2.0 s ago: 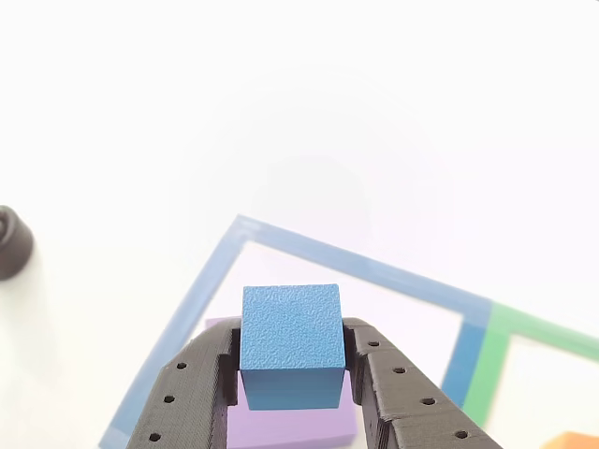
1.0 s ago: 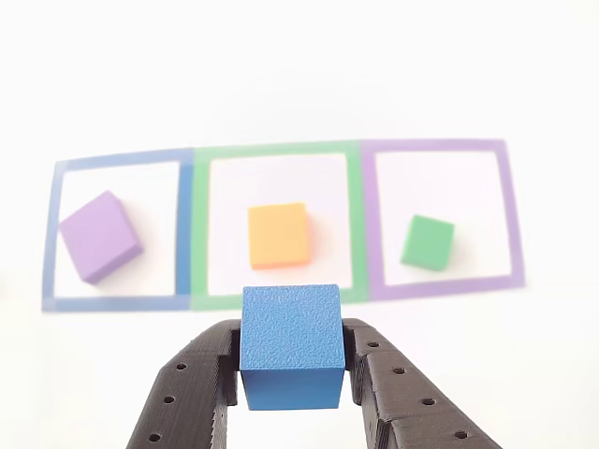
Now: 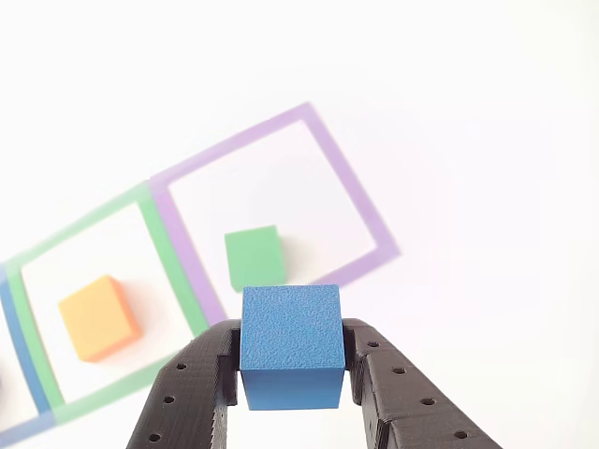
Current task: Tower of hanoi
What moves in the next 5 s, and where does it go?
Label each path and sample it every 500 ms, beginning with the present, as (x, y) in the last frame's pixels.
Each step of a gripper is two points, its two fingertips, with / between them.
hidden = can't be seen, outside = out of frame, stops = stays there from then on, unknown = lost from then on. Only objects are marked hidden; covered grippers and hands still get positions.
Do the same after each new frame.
small blue cube: (292, 346) (292, 346) (292, 346) (292, 346) (292, 346) (292, 346) (292, 346) (293, 367) (306, 375) (371, 313) (445, 195)
orange block: (99, 319) (11, 428) (10, 430) (10, 432) (9, 438) (6, 430) (4, 428) (9, 435) (39, 428) (168, 347) (292, 193)
black robot gripper: (238, 322)/(345, 321) (238, 322)/(345, 321) (238, 322)/(345, 321) (238, 322)/(345, 321) (238, 322)/(345, 321) (238, 322)/(345, 321) (238, 322)/(345, 321) (197, 322)/(344, 321) (186, 323)/(343, 321) (277, 324)/(343, 321) (285, 325)/(343, 321)

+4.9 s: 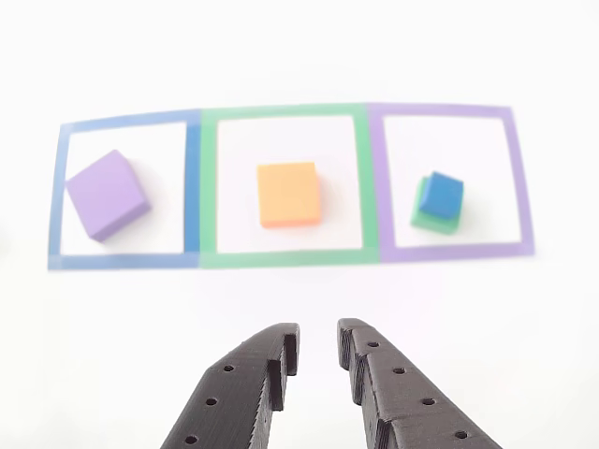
small blue cube: (441, 195) (475, 211) (513, 274) (510, 283) (520, 258) (568, 299) (589, 282) (596, 283) (597, 305) (597, 330) (594, 341)
orange block: (289, 195) (296, 208) (264, 289) (210, 327) (179, 319) (191, 357) (208, 334) (224, 330) (236, 326) (247, 322) (256, 319)
black robot gripper: (295, 326)/(343, 321) (200, 327)/(343, 321) (45, 345)/(343, 321) (20, 349)/(343, 321) (20, 349)/(343, 321) (25, 347)/(343, 321) (38, 344)/(343, 321) (57, 339)/(343, 321) (94, 334)/(344, 321) (132, 328)/(346, 321) (161, 324)/(347, 321)

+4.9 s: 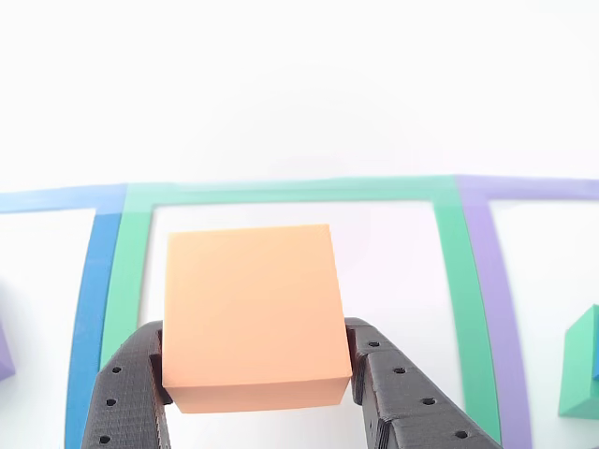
small blue cube: (597, 348) (582, 323) (582, 318) (593, 332) hidden hidden hidden hidden hidden hidden hidden

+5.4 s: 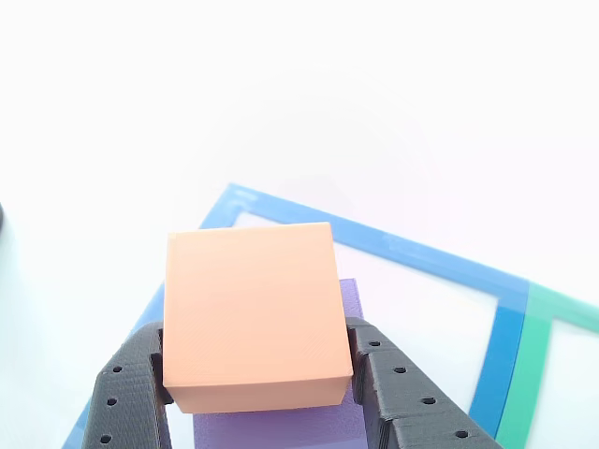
small blue cube: hidden hidden hidden hidden (597, 418) (526, 368) (437, 304) (348, 241) (252, 274) (197, 321) (206, 338)
orange block: (256, 319) (254, 326) (253, 337) (270, 407) (238, 313) (169, 292) (93, 299) (18, 307) hidden hidden hidden
black robot gripper: (161, 324)/(347, 321) (145, 325)/(345, 321) (117, 328)/(343, 321) (93, 332)/(343, 321) (231, 325)/(343, 321) (272, 324)/(343, 321) (279, 324)/(343, 321) (287, 325)/(343, 321) (159, 329)/(343, 321) (58, 339)/(343, 321) (41, 342)/(343, 321)

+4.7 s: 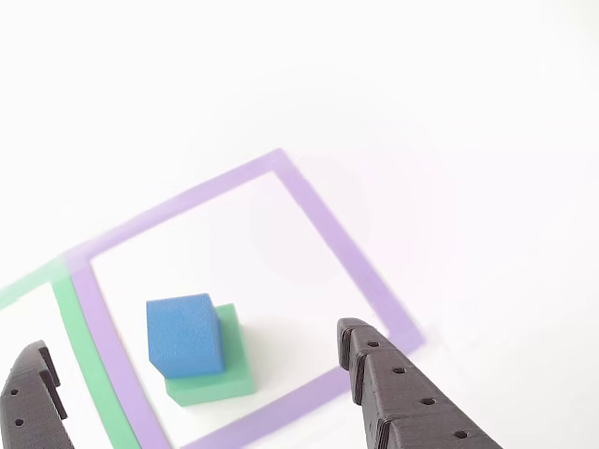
small blue cube: (185, 336) (220, 339) (262, 375) (257, 361) (256, 354) (292, 352) stops
orange block: hidden hidden hidden hidden hidden hidden hidden (1, 365) (78, 284) hidden hidden
black robot gripper: (41, 342)/(343, 321) (41, 342)/(343, 321) (51, 340)/(343, 321) (57, 339)/(343, 321) (118, 327)/(343, 321) (241, 322)/(343, 321) stops

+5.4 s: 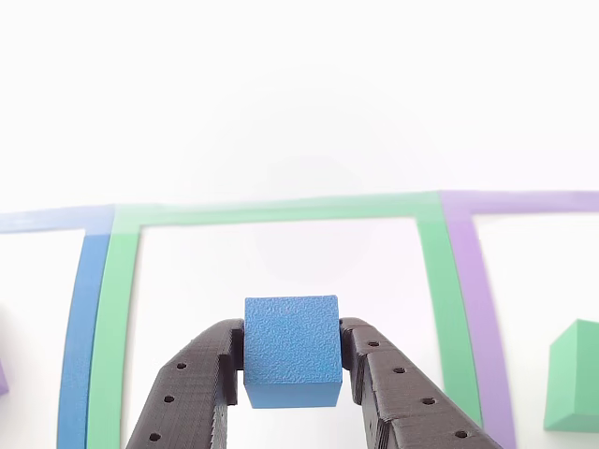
small blue cube: (292, 352) (292, 352) (292, 345) (282, 362) (246, 314) (173, 219) (89, 260) hidden hidden hidden hidden
black robot gripper: (241, 322)/(343, 321) (241, 322)/(343, 321) (206, 321)/(343, 321) (214, 321)/(343, 321) (244, 323)/(343, 321) (267, 323)/(343, 321) (155, 326)/(343, 321) (55, 340)/(343, 321) (35, 344)/(343, 321) stops

